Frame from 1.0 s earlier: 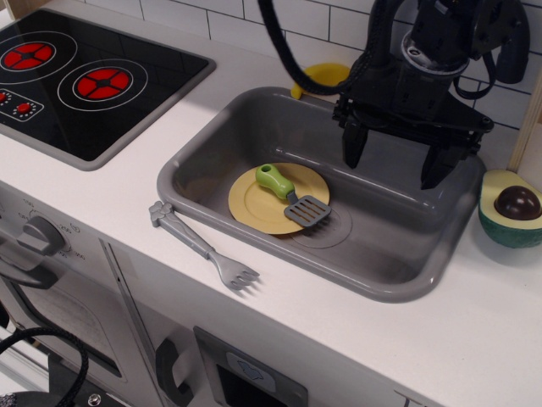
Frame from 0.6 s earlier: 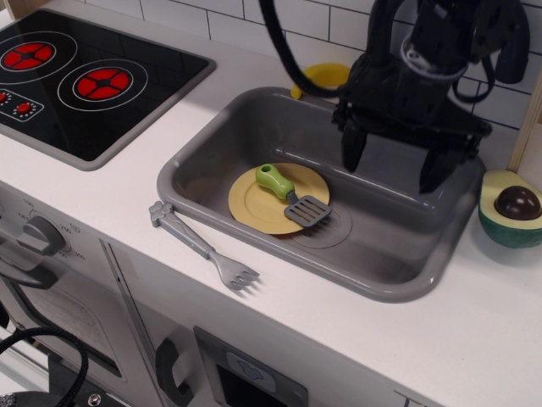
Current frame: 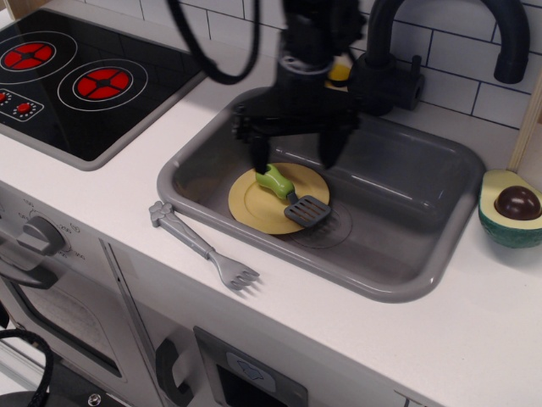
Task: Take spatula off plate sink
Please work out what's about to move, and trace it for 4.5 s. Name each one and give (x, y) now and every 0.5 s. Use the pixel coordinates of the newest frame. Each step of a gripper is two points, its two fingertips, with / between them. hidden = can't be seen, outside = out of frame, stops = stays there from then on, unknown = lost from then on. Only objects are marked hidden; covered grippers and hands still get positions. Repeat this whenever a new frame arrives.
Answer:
green-handled spatula: (293, 197) (293, 197) (293, 197) (293, 197) (300, 196) (296, 194) (305, 175) (321, 212) (347, 238) (350, 239)
black robot gripper: (261, 173)/(327, 168) (249, 191)/(308, 172) (256, 198)/(308, 175) (254, 207)/(303, 186) (274, 196)/(300, 184) (271, 193)/(298, 183) (285, 172)/(318, 171) (310, 206)/(342, 216) (333, 237)/(365, 248) (327, 215)/(385, 239)

